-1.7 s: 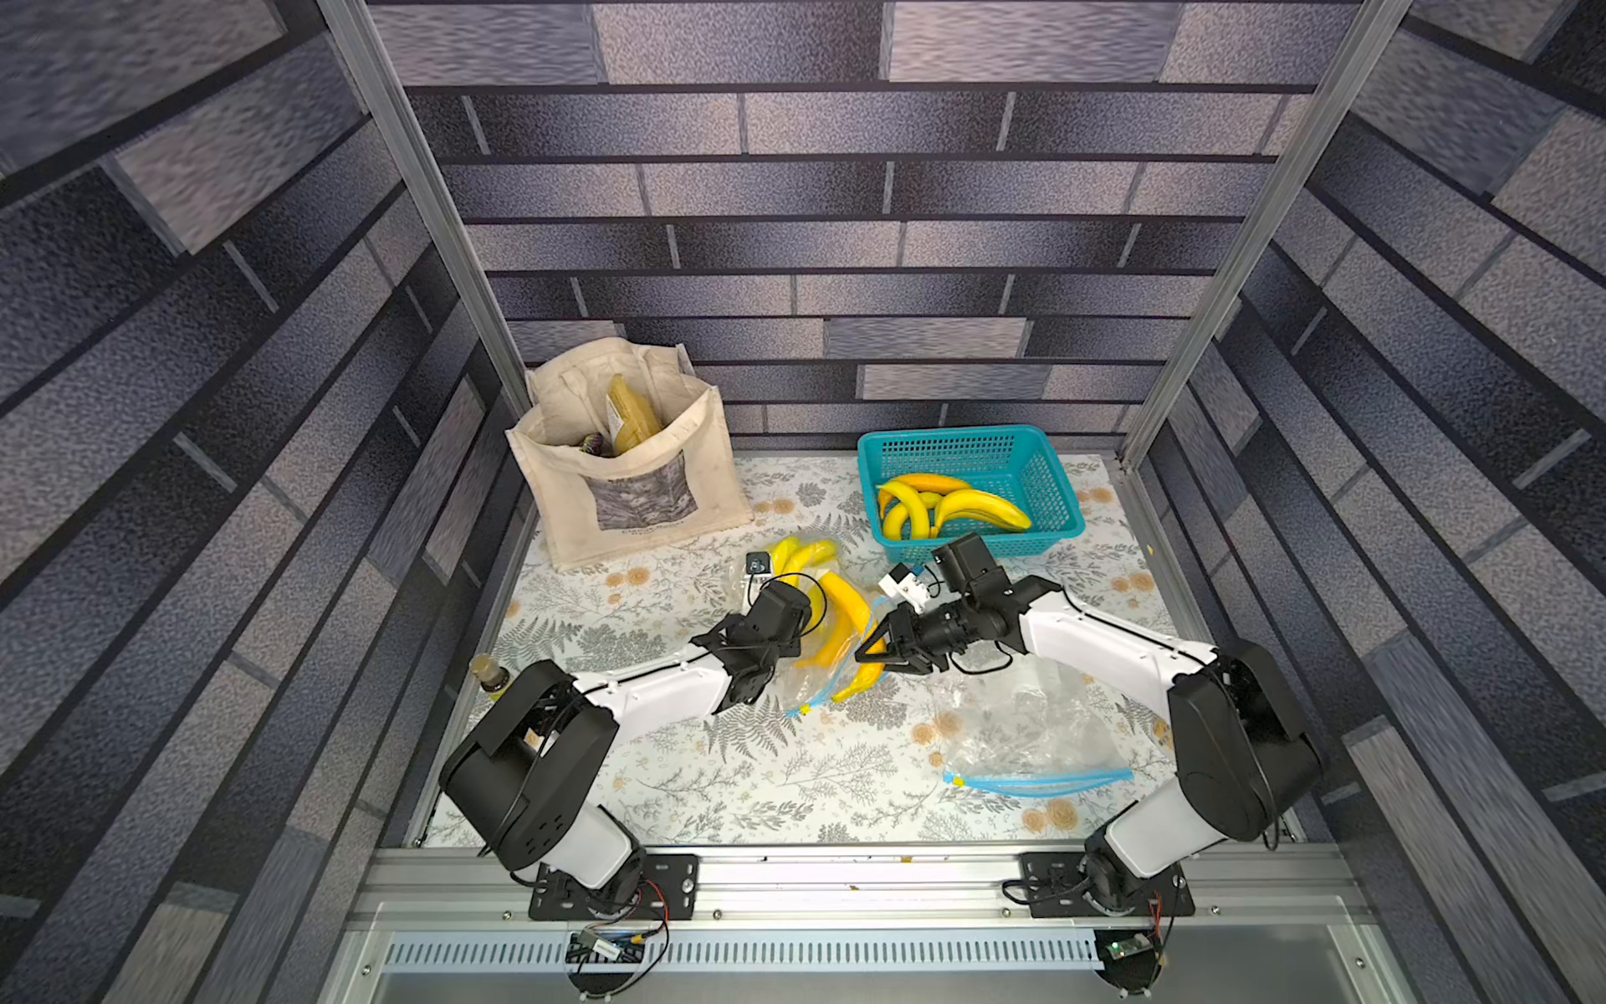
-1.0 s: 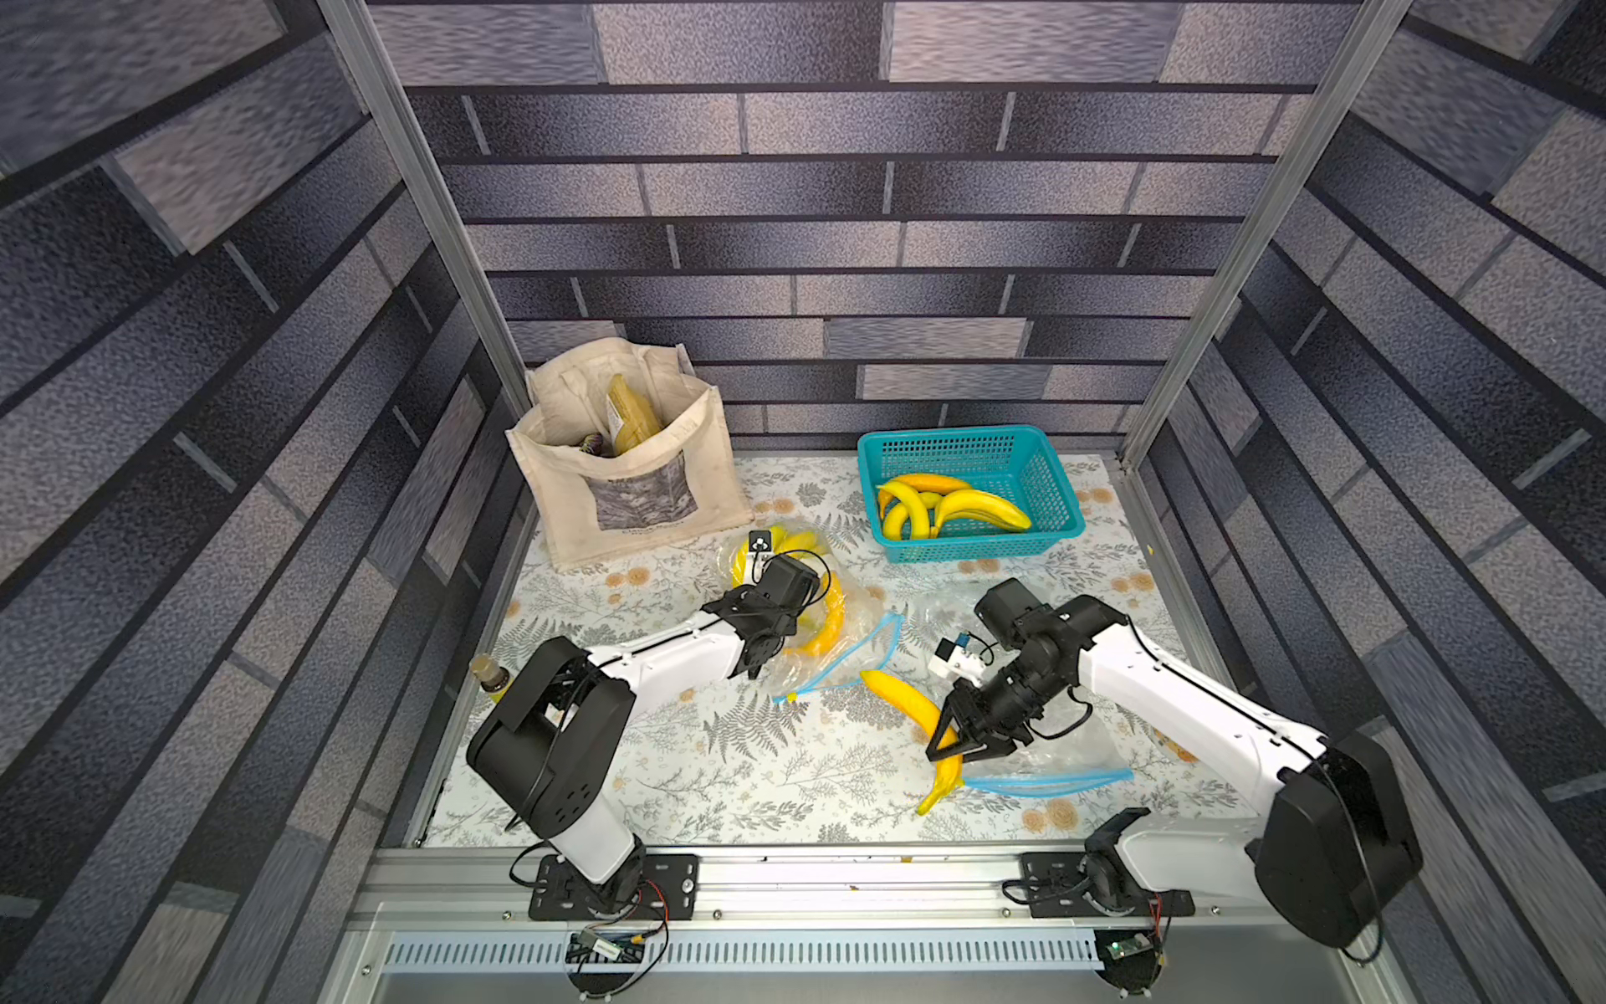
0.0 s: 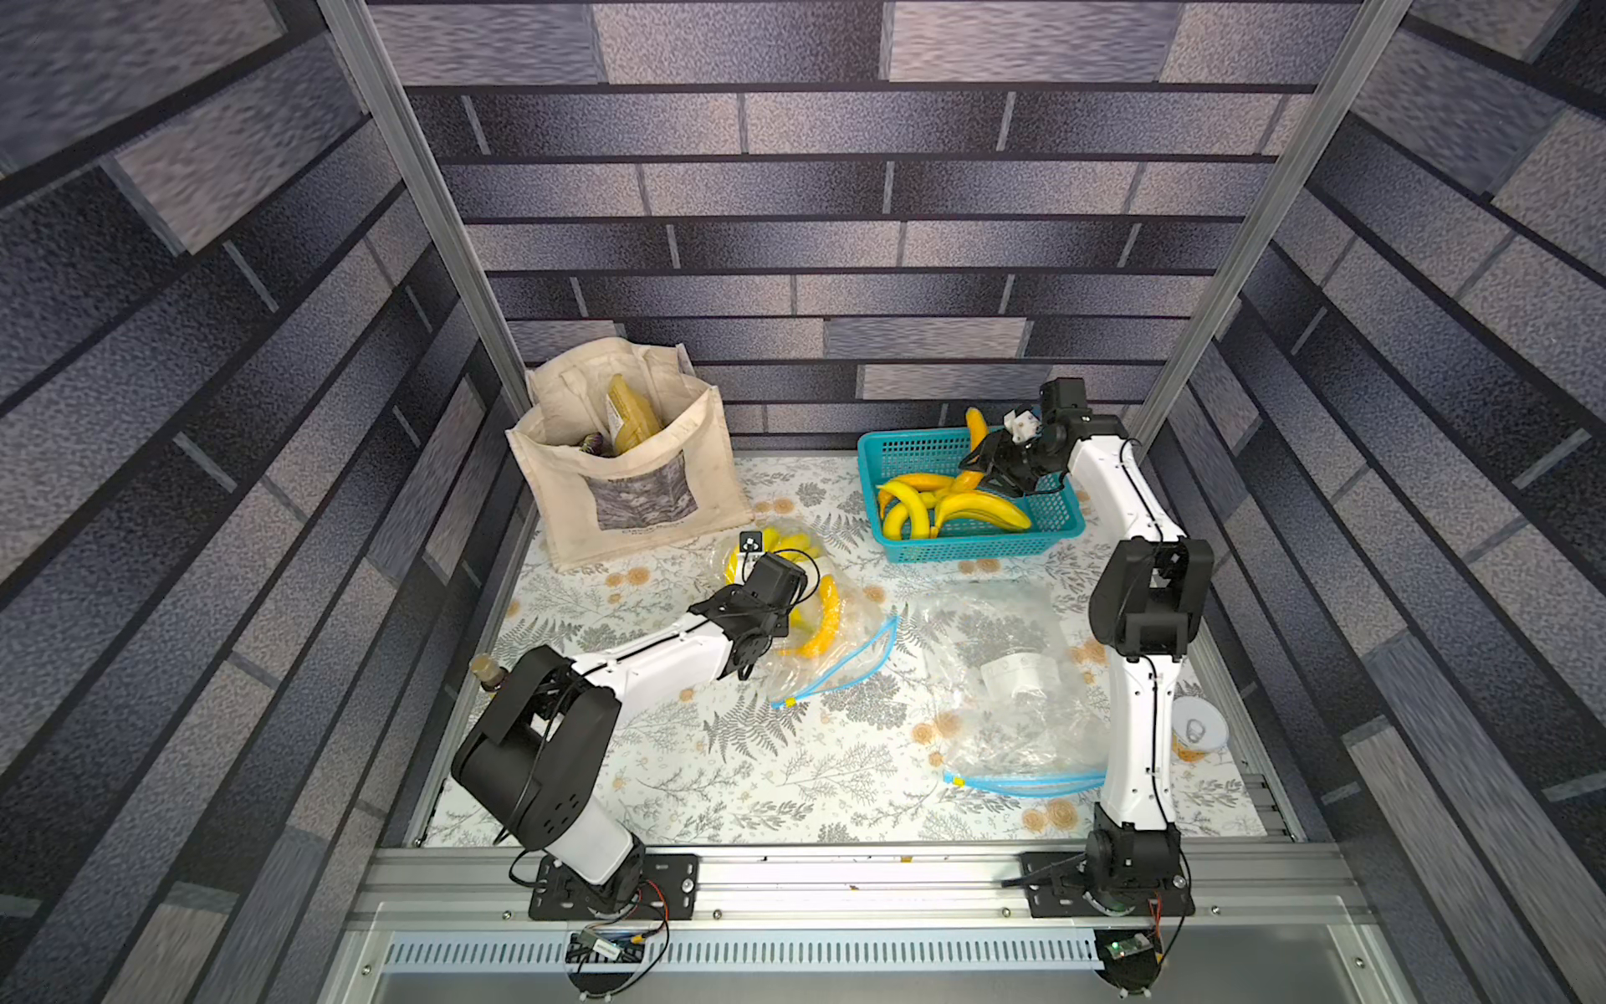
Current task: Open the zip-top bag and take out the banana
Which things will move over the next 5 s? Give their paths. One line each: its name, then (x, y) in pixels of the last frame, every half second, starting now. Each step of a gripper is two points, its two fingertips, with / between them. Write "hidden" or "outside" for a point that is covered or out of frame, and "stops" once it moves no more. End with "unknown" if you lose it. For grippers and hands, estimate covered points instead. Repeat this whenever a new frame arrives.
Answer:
yellow banana: (969, 457) (973, 492) stops
robot's left gripper: (750, 600)/(758, 600) (750, 601)/(759, 601) (747, 603)/(758, 603) (741, 609)/(759, 609) (729, 611)/(781, 613) (784, 676)/(828, 698) (796, 674)/(828, 690) (802, 671)/(811, 674) (802, 661)/(809, 662) (799, 649)/(805, 650) (813, 650)/(820, 652)
robot's right gripper: (960, 465)/(980, 481) (972, 531)/(1000, 546) (900, 682)/(927, 692) (848, 635)/(869, 644) (835, 621)/(851, 629) (829, 618)/(845, 626) (826, 614)/(842, 623) (834, 632)/(852, 641) (841, 638)/(864, 647) (848, 648)/(862, 651) (823, 640)/(843, 645)

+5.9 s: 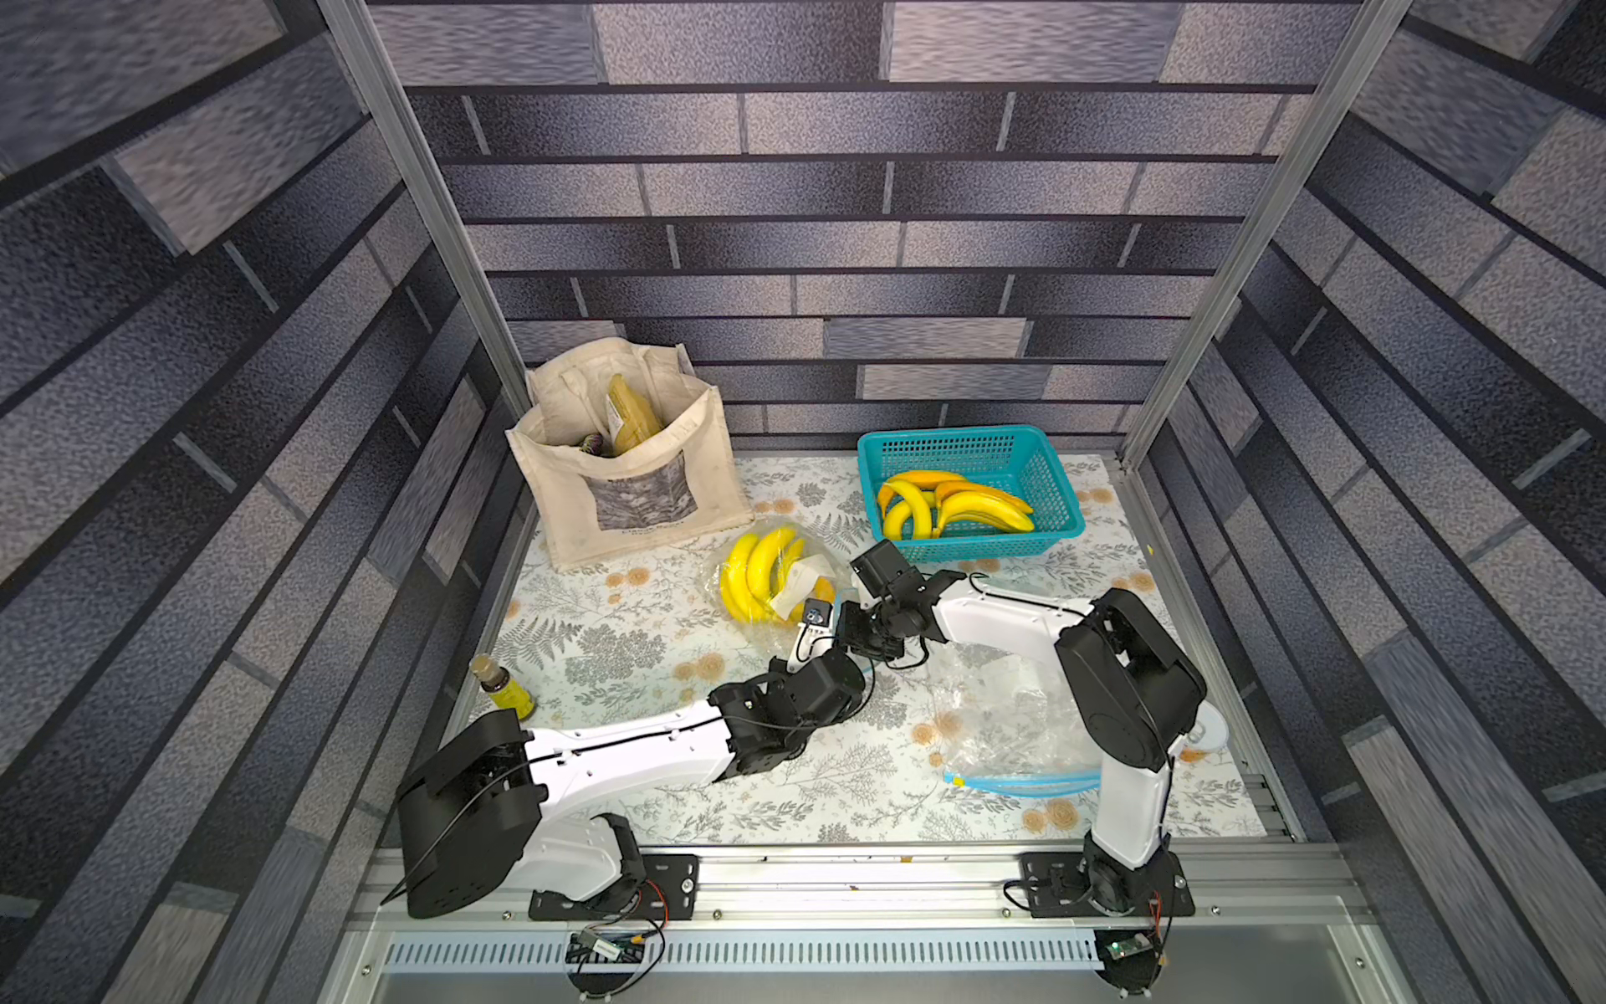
orange-yellow banana: (823, 605) (816, 615) (823, 633) (842, 647) (861, 662) (912, 681) (958, 555) (953, 508) (939, 498) stops
bunch of yellow bananas: (753, 575) (735, 582) (730, 592) stops
robot's left gripper: (822, 659)/(830, 661) (820, 663)/(827, 665) (804, 665)/(811, 667) (809, 672)/(817, 673) (796, 663)/(805, 664) (788, 655)/(797, 656) (780, 649)/(797, 651) (797, 662)/(839, 673) (799, 655)/(843, 666) (826, 661)/(868, 674) (819, 655)/(831, 658)
robot's right gripper: (826, 643)/(852, 649) (818, 637)/(832, 639) (832, 660)/(845, 661) (830, 647)/(843, 650) (863, 679)/(877, 681) (937, 725)/(950, 724) (980, 608)/(993, 612) (958, 498)/(969, 505) (953, 498)/(979, 515) (973, 545)/(1003, 560) (948, 615)/(972, 617)

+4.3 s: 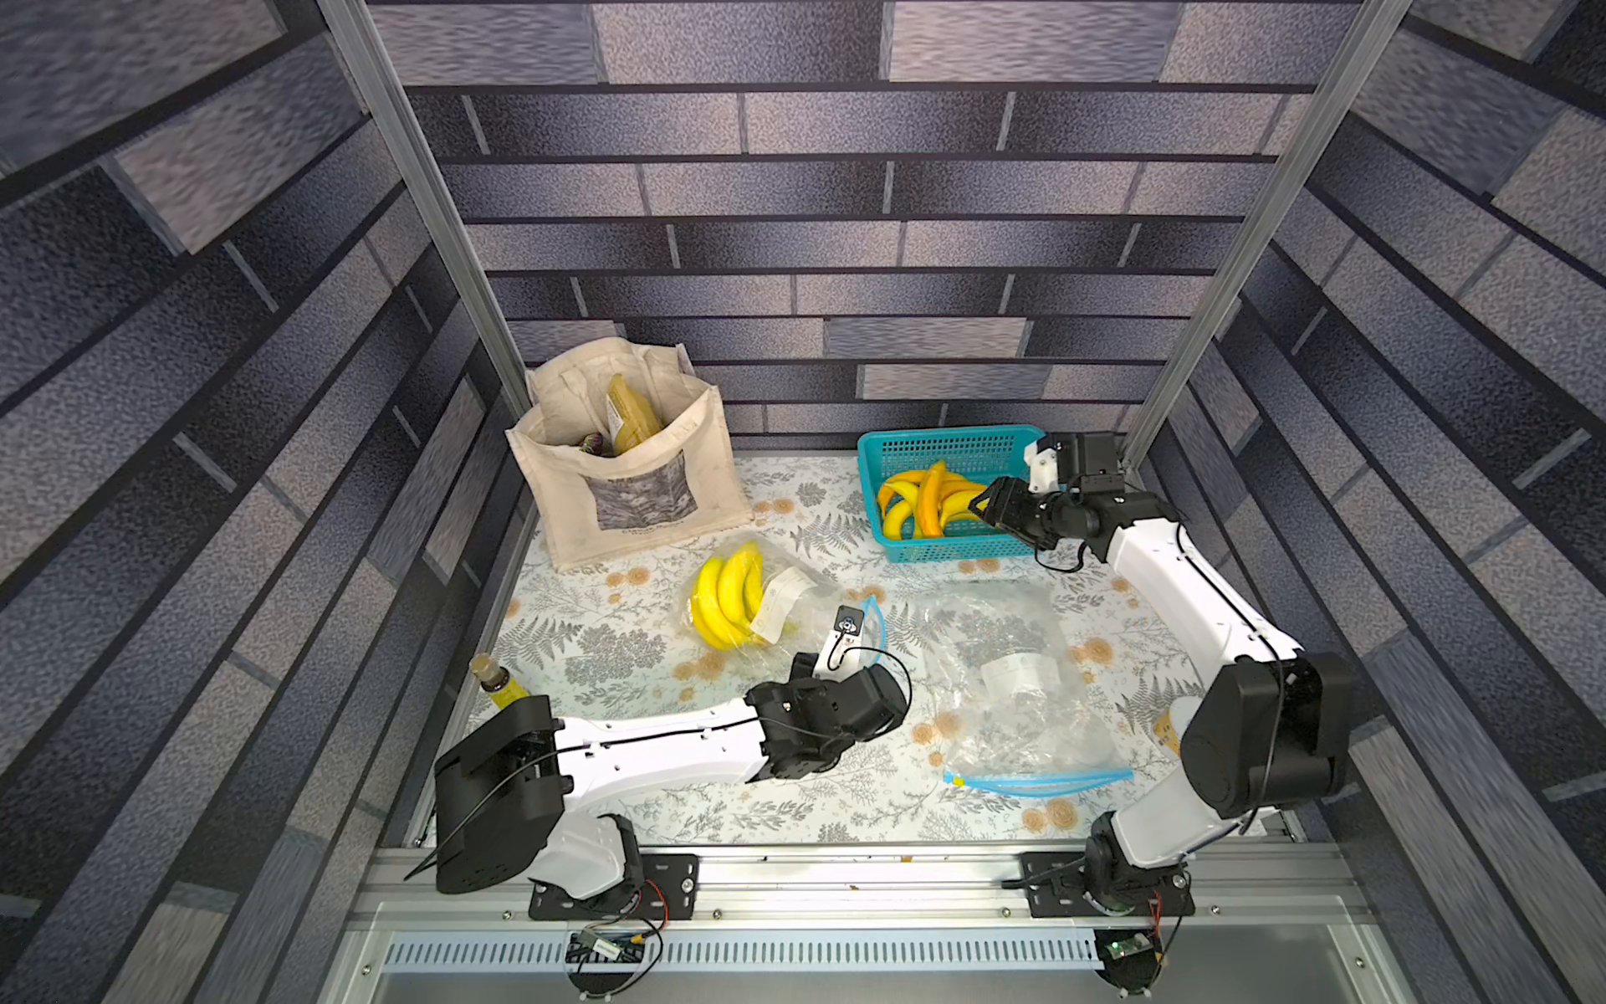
clear zip-top bag with blue zipper: (788, 620) (788, 620) (784, 620) (780, 621) (774, 624) (768, 625) (762, 626) stops
small yellow banana: (758, 590) (758, 590) (758, 590) (758, 594) (758, 601) (756, 607) (752, 611) (748, 615) (764, 627) (773, 634) (775, 635)
robot's left gripper: (817, 659)/(861, 671) (820, 661)/(847, 668) (816, 654)/(817, 654) (816, 657)/(817, 657) (805, 663)/(805, 663) (800, 661)/(801, 661) (797, 662)/(798, 662) (783, 667)/(785, 667) (760, 660)/(763, 660) stops
robot's right gripper: (974, 505)/(1003, 521) (969, 577)/(996, 587) (922, 655)/(941, 647) (847, 669)/(862, 653) (789, 650)/(804, 633) (760, 642)/(777, 624) (772, 647)/(778, 641) (779, 660)/(781, 657) (822, 703)/(822, 703) (813, 669)/(821, 660) (785, 684)/(798, 668)

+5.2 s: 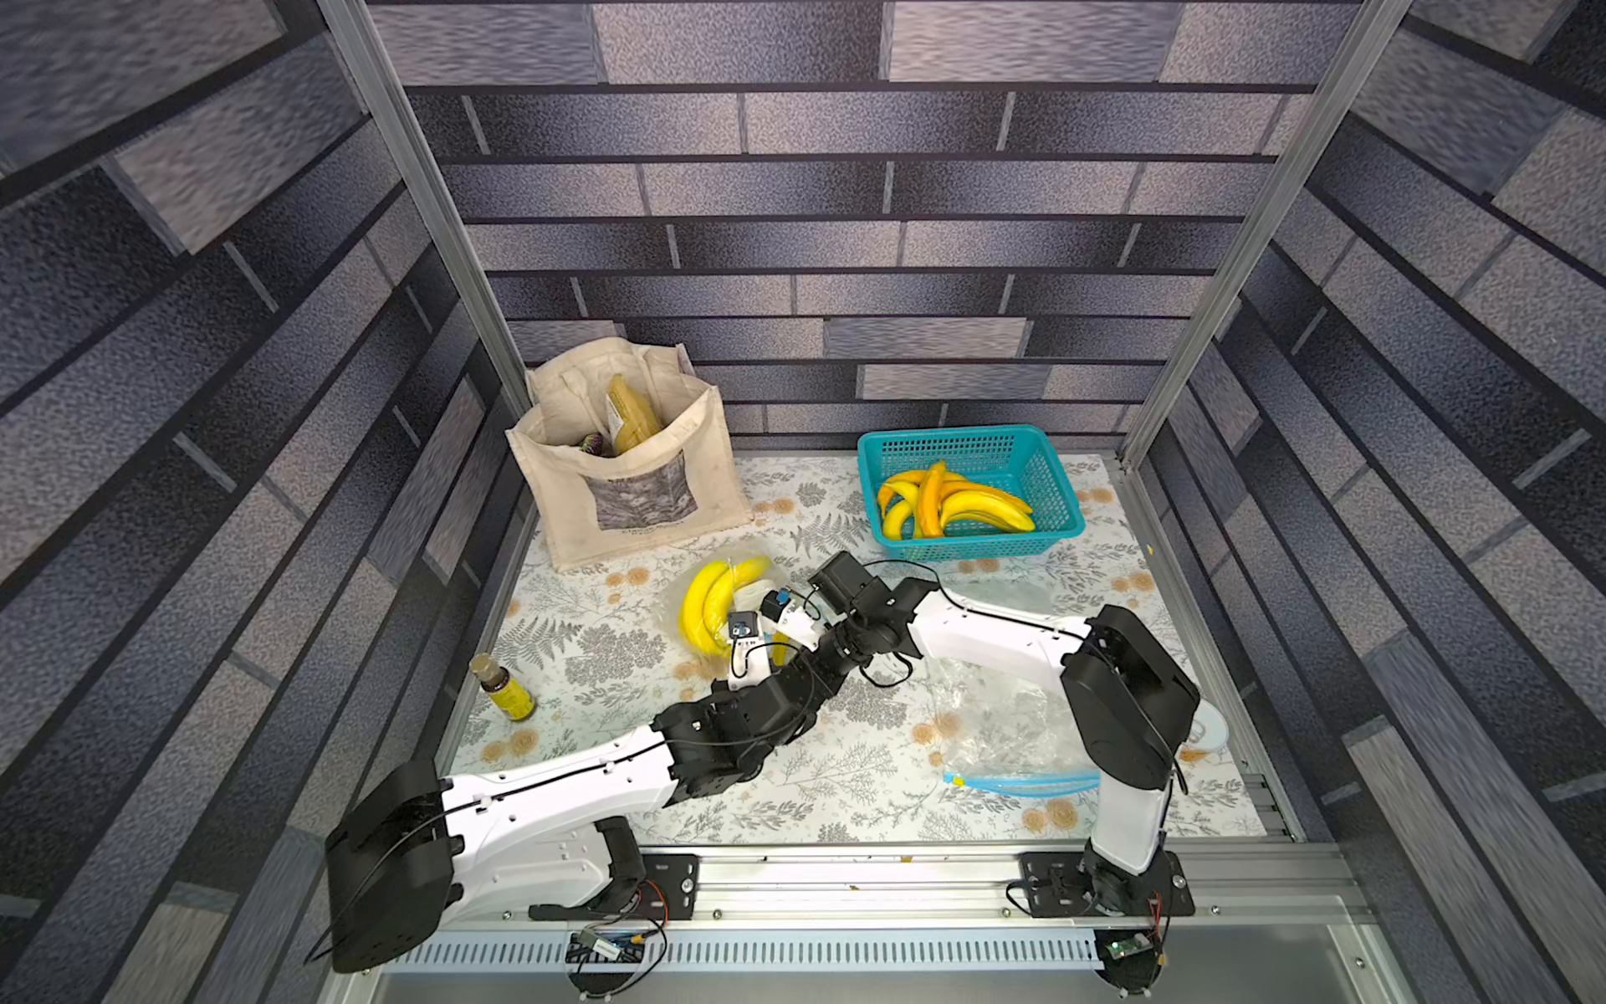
small yellow banana: (775, 635) (775, 635) (773, 635) (770, 635) (779, 647) (797, 670) (843, 594) (883, 479) (894, 493) stops
robot's right gripper: (775, 702)/(788, 683) (773, 707)/(789, 684) (768, 695)/(785, 672) (770, 693)/(774, 688) (773, 691)/(775, 688) (816, 732)/(817, 730) (887, 674)/(888, 672) (890, 496)/(892, 495) (899, 546)/(933, 535) (846, 659)/(874, 639) (767, 663)/(792, 645)

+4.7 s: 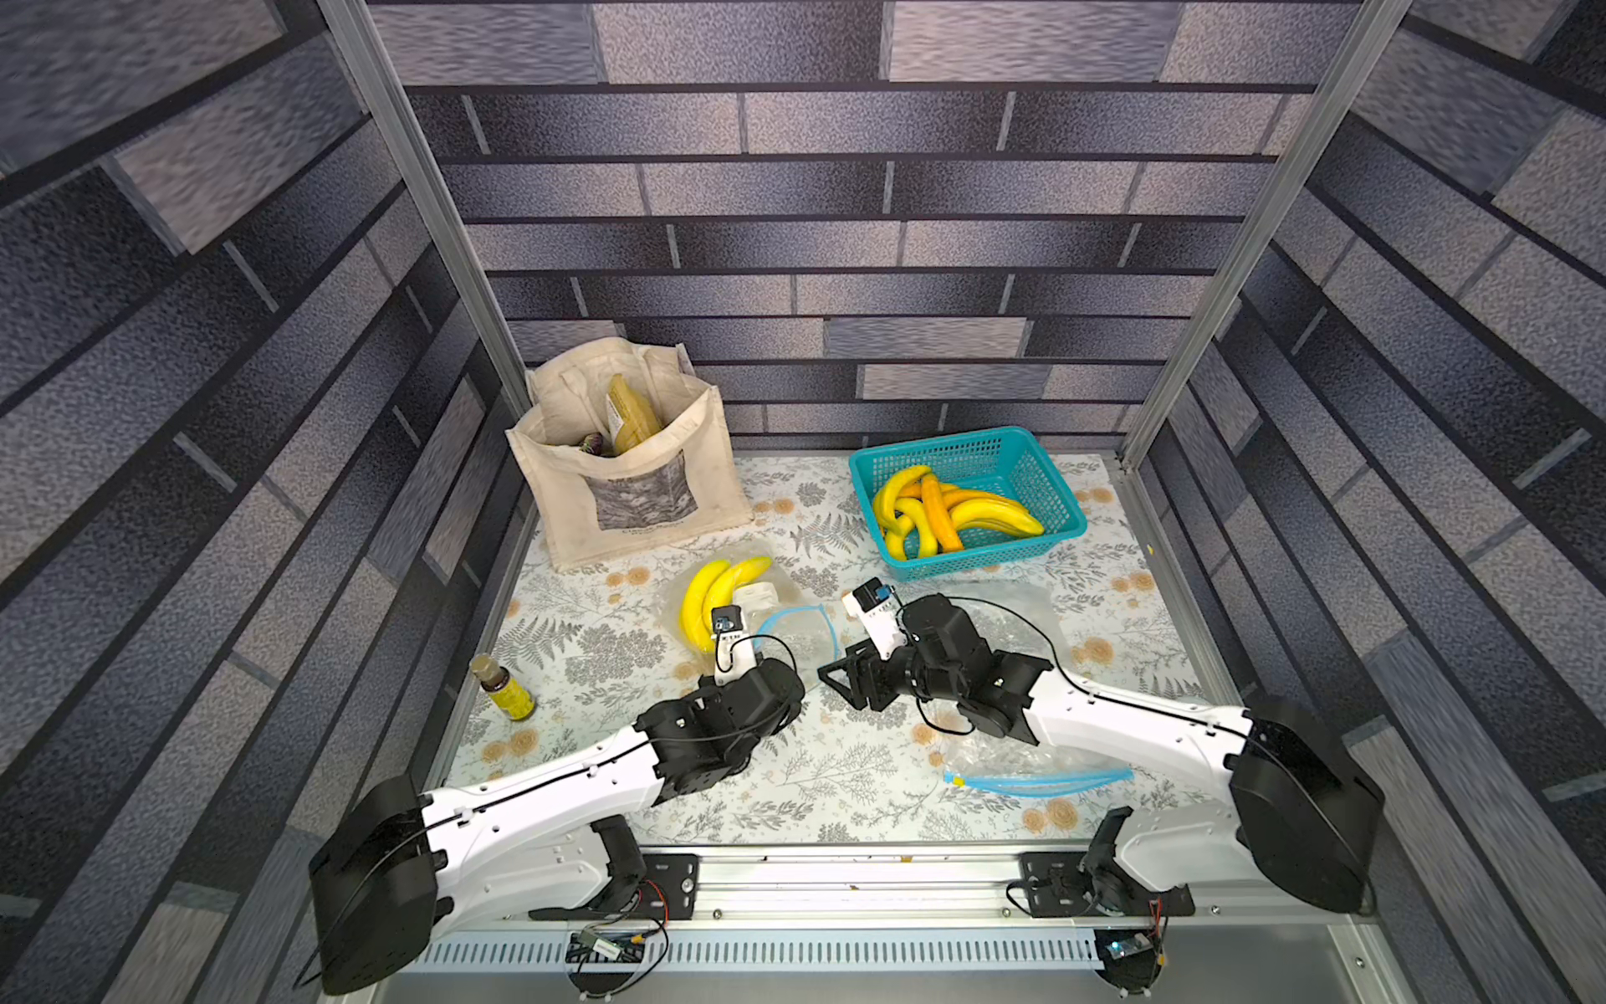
clear zip-top bag with blue zipper: (753, 633) (750, 633) (740, 633) (736, 632) (722, 630) (707, 632) (693, 635) (708, 650) (729, 668) (751, 677) (758, 670)
bunch of yellow bananas: (715, 607) (715, 607) (710, 603) (708, 604) (695, 599) (683, 595) (671, 592) (691, 612) (716, 638) (739, 653) (745, 640)
robot's left gripper: (754, 659)/(761, 658) (749, 659)/(756, 658) (753, 648)/(760, 647) (777, 650)/(783, 649) (761, 657)/(776, 654) (682, 651)/(719, 636) (605, 676)/(647, 643) (607, 686)/(643, 651) (617, 683)/(651, 649) (640, 666)/(671, 636) (665, 678)/(694, 646)
robot's right gripper: (819, 673)/(845, 654) (756, 658)/(781, 640) (744, 679)/(767, 661) (709, 675)/(739, 655) (702, 652)/(715, 643) (681, 657)/(701, 641) (675, 655)/(693, 639) (677, 645)/(686, 637) (747, 704)/(753, 695) (770, 704)/(776, 695) (771, 692)/(778, 684)

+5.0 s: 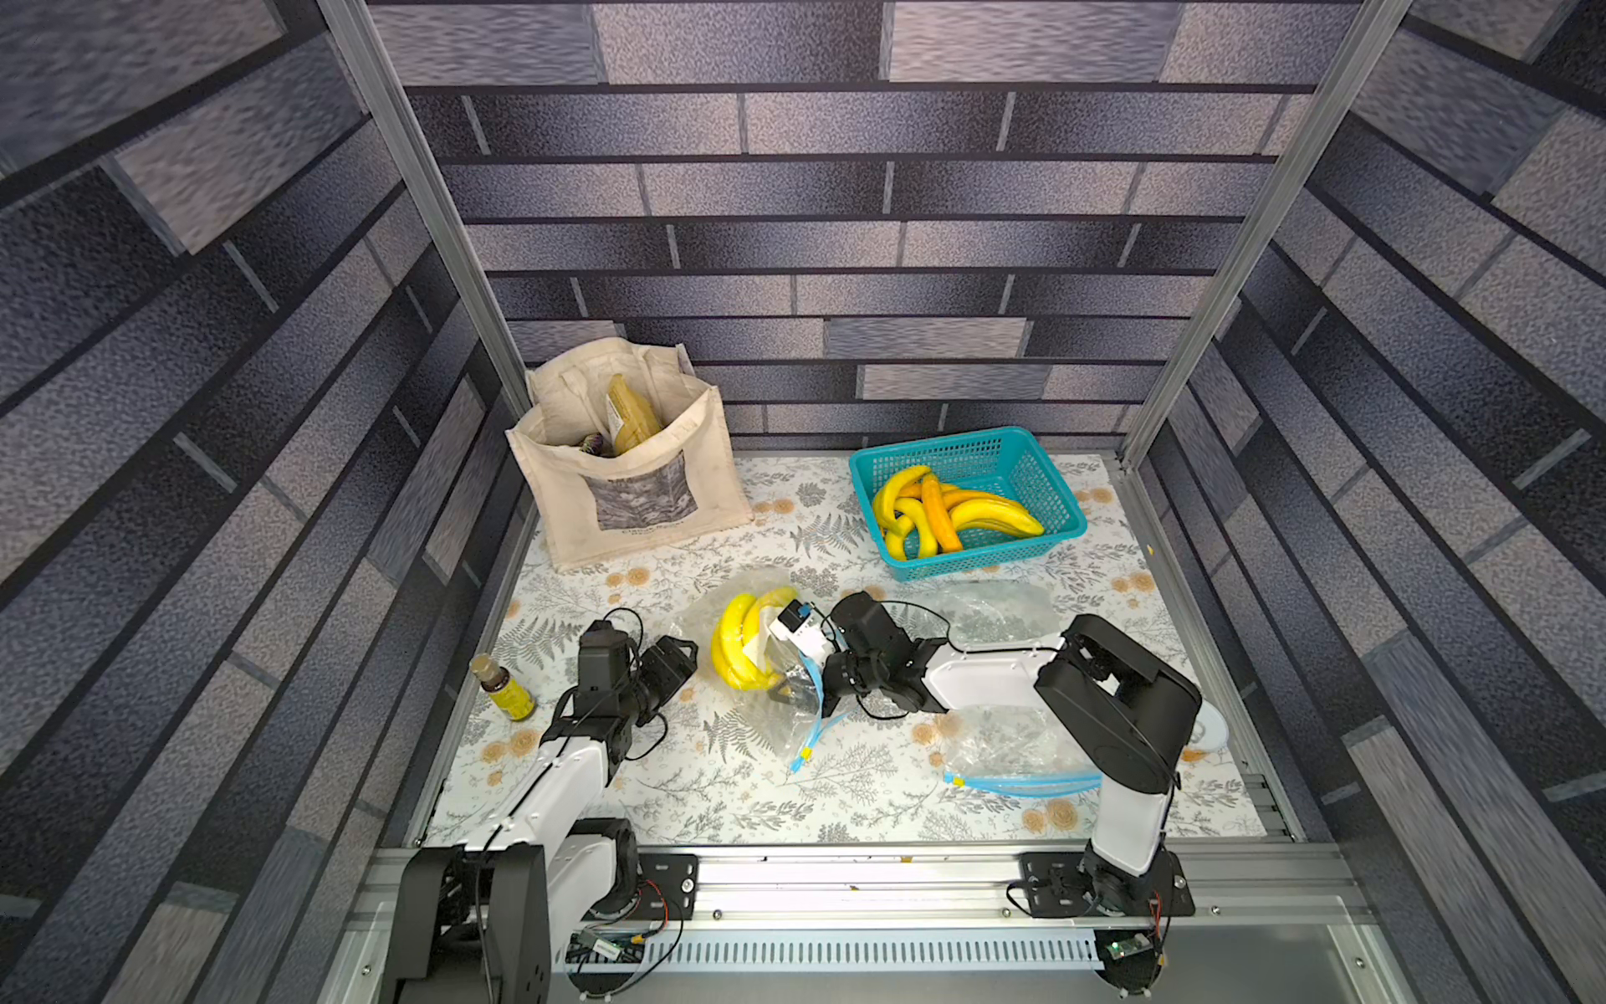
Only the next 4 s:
clear zip-top bag with blue zipper: (758, 670) (755, 668) (750, 665) (739, 649) (753, 634) (781, 627) stops
bunch of yellow bananas: (745, 640) (743, 640) (743, 645) (780, 689) (854, 648) (922, 533) (928, 490) stops
robot's left gripper: (666, 678)/(694, 646) (677, 648)/(697, 622) (696, 625)/(696, 624) (657, 611)/(657, 611) (637, 608)/(637, 608) (654, 618)/(684, 598) (647, 632)/(710, 611) (552, 656)/(616, 629) (601, 605)/(659, 593)
robot's right gripper: (771, 692)/(777, 684) (768, 690)/(774, 682) (769, 697)/(775, 690) (808, 717)/(813, 708) (910, 746)/(915, 735) (943, 574)/(954, 569) (921, 536)/(960, 522) (1005, 610)/(1056, 604) (1021, 585)/(1082, 588)

